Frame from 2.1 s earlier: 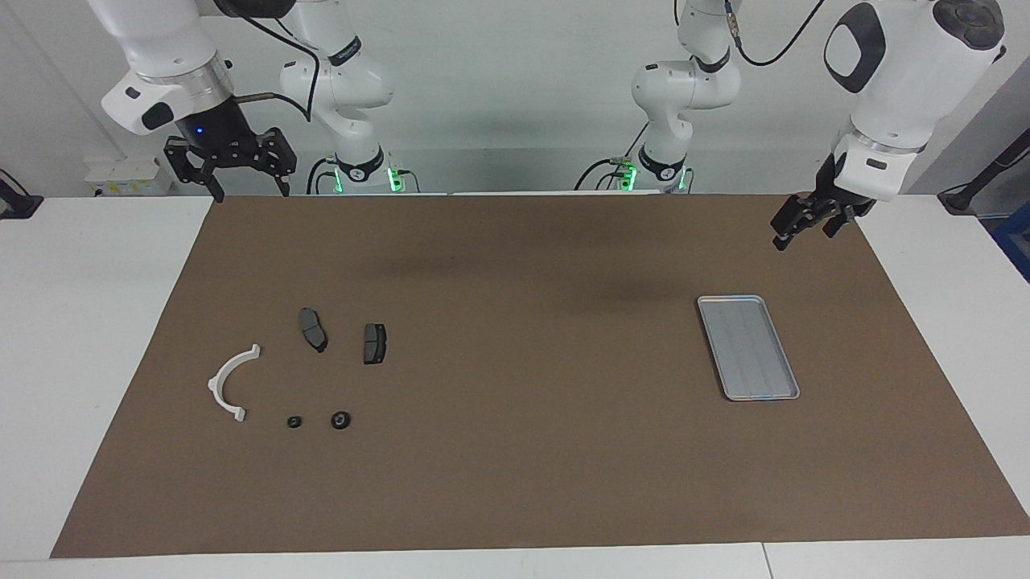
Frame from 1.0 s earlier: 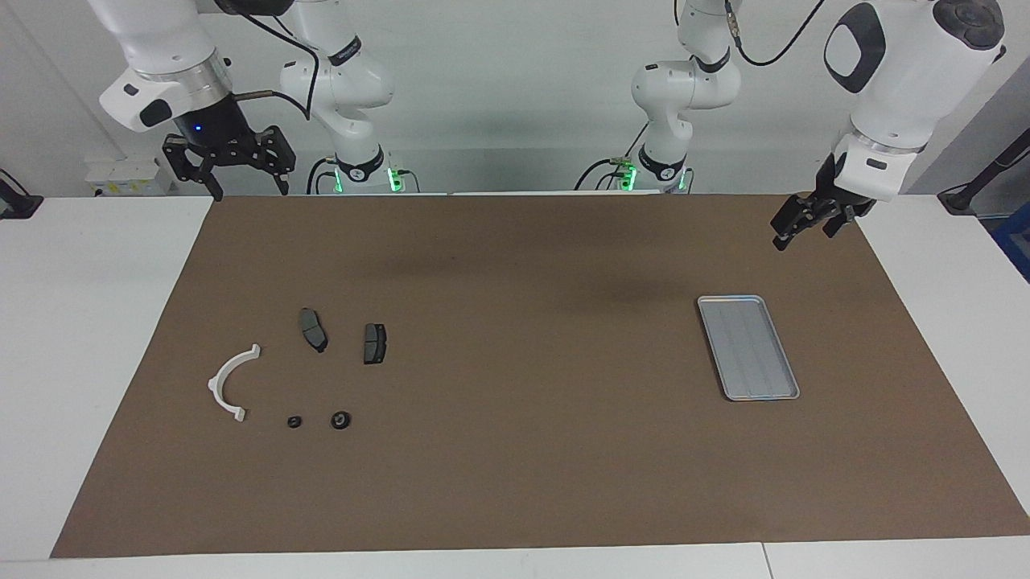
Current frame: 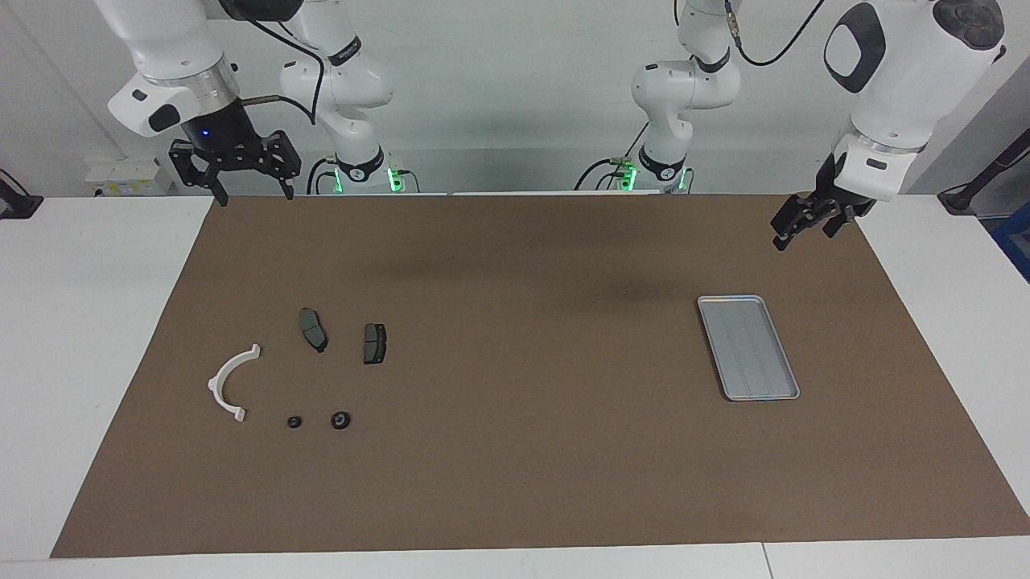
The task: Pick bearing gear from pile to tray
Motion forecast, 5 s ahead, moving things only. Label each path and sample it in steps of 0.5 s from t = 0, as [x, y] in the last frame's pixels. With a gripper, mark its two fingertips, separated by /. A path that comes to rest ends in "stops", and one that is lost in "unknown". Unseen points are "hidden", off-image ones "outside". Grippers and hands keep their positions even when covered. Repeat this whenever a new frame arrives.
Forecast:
larger black bearing gear: [341, 420] [341, 420] [341, 420] [341, 420] [341, 420] [343, 414] [347, 400] [484, 324] [577, 300] [593, 324] [588, 328]
robot's right gripper: [227, 202]/[288, 196] [255, 272]/[311, 268] [303, 369]/[352, 366] [313, 413]/[360, 410] [318, 423]/[364, 421] [329, 427]/[348, 427] [334, 413]/[352, 413] [460, 319]/[478, 324] [569, 297]/[584, 304] [578, 327]/[592, 334] [577, 329]/[591, 337]

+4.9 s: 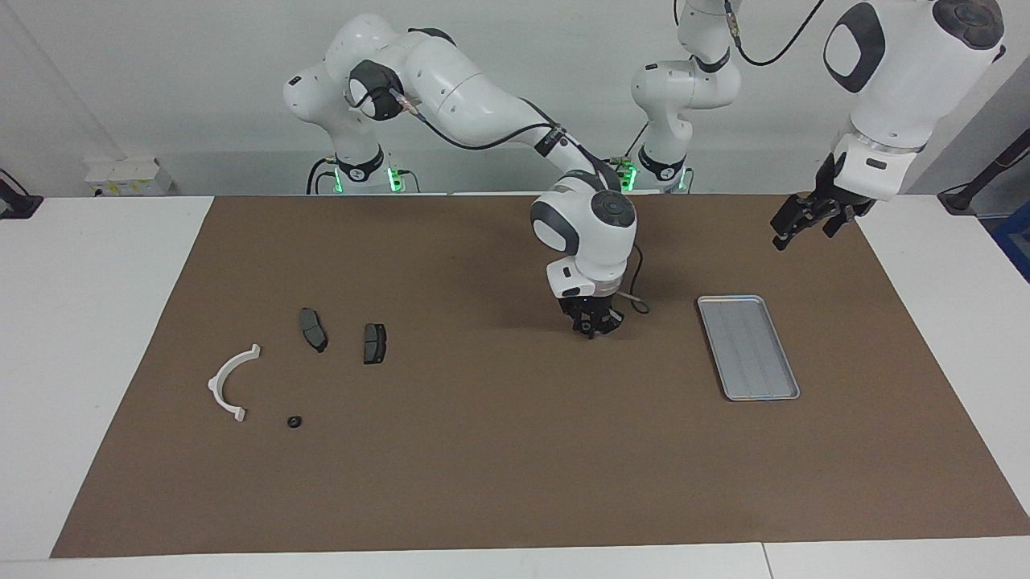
smaller black bearing gear: [294, 421] [294, 421] [294, 421] [294, 421] [294, 421] [294, 421] [294, 421] [294, 421] [294, 421] [294, 419] [297, 390]
robot's left gripper: [782, 245]/[828, 233] [782, 245]/[828, 233] [782, 245]/[828, 232] [782, 245]/[828, 232] [780, 245]/[827, 232] [740, 256]/[787, 245] [657, 299]/[697, 281] [614, 337]/[651, 318] [581, 329]/[618, 313] [571, 336]/[608, 321] [564, 332]/[597, 320]
robot's right gripper: [578, 330]/[591, 337] [548, 320]/[582, 341] [412, 335]/[465, 345] [265, 404]/[322, 397] [249, 422]/[301, 416] [263, 424]/[314, 419] [273, 426]/[322, 421] [274, 426]/[312, 423] [281, 425]/[307, 423] [288, 425]/[300, 424] [282, 394]/[295, 393]

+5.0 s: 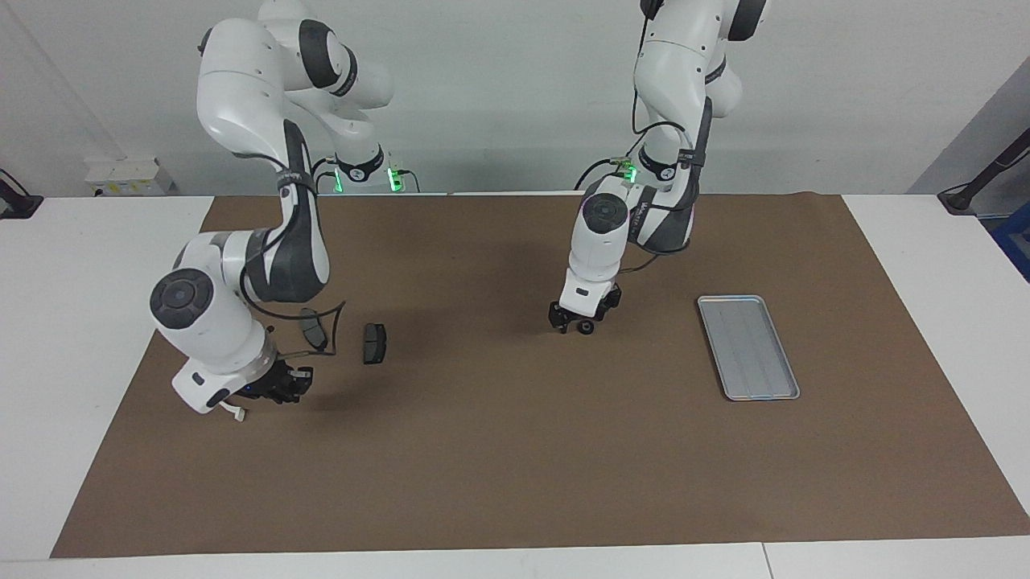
larger black bearing gear: [586, 326] [586, 326] [582, 328] [609, 328] [702, 321] [741, 318] stops
smaller black bearing gear: [291, 397] [354, 313] [390, 291] [393, 287] [423, 277] [521, 253] [558, 271] [567, 303] [574, 333] stops
robot's left gripper: [564, 332]/[597, 320] [572, 337]/[603, 325] [576, 336]/[597, 328] [594, 334]/[607, 328] [711, 327]/[726, 324] [741, 324]/[756, 323] [733, 324]/[747, 323] [724, 322]/[754, 318] [716, 323]/[756, 318] [702, 326]/[742, 319] [641, 323]/[679, 312]
robot's right gripper: [282, 401]/[295, 400] [340, 310]/[354, 310] [386, 288]/[400, 290] [384, 287]/[398, 289] [400, 280]/[413, 283] [528, 248]/[539, 253] [560, 294]/[571, 299] [571, 326]/[581, 330] [570, 334]/[580, 338] [531, 327]/[567, 346] [407, 322]/[462, 329]

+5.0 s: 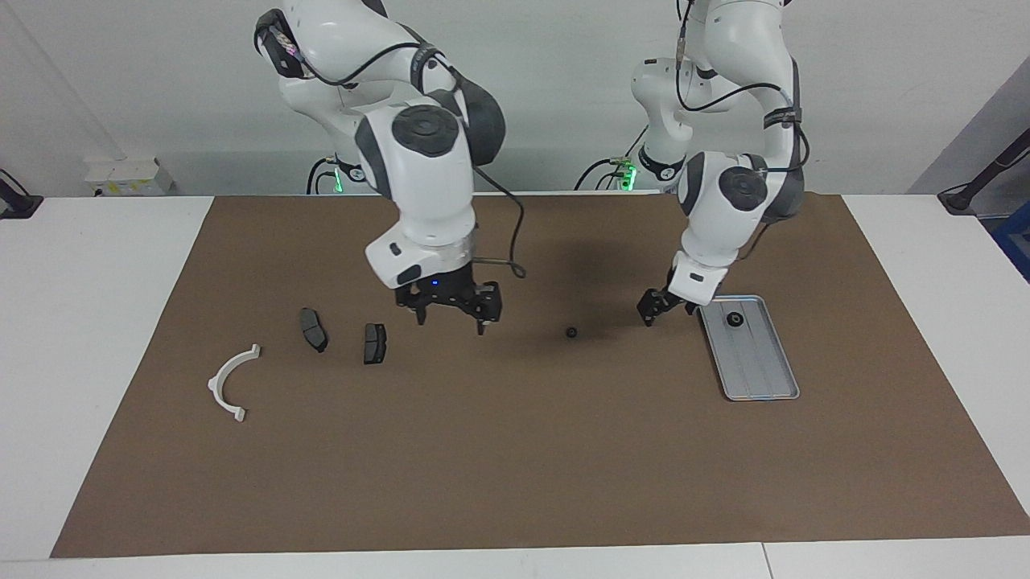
smaller black bearing gear: [571, 331] [571, 331] [571, 331] [571, 331] [571, 332] [575, 336] [601, 343] [681, 347] [746, 351] stops
robot's left gripper: [650, 324]/[688, 313] [571, 333]/[604, 318] [571, 348]/[597, 335] [563, 345]/[585, 335] [563, 344]/[581, 335] [569, 341]/[580, 336] [581, 344]/[590, 339] [697, 356]/[707, 352] [748, 360]/[758, 357] stops
robot's right gripper: [423, 321]/[477, 330] [292, 326]/[353, 323] [227, 323]/[292, 314] [209, 236]/[276, 229] [221, 231]/[282, 225] [217, 223]/[278, 218] [219, 215]/[280, 210] stops

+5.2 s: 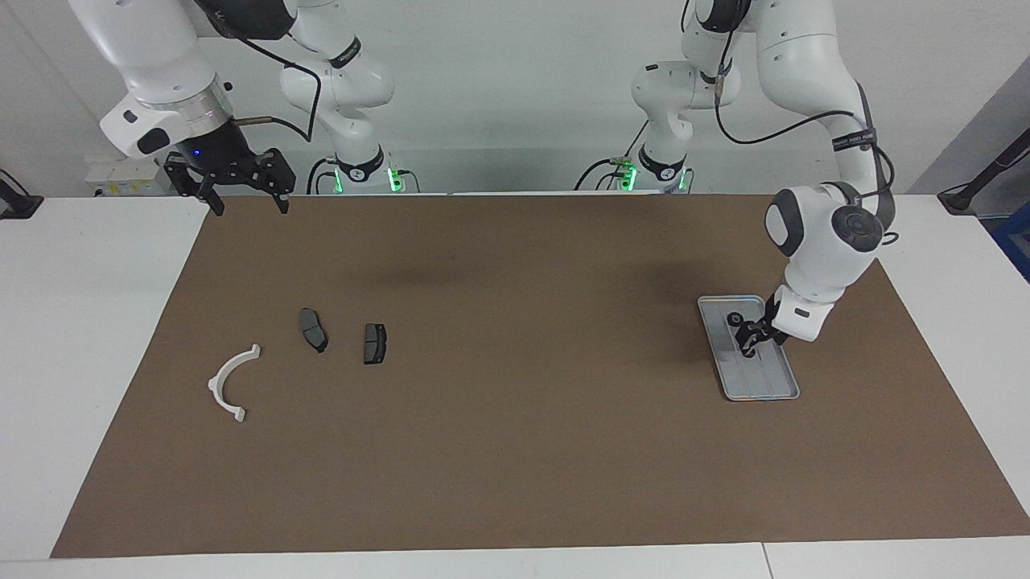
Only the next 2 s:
robot's left gripper: [748, 350]/[778, 341] [774, 271]/[819, 258] [774, 236]/[820, 224] stops

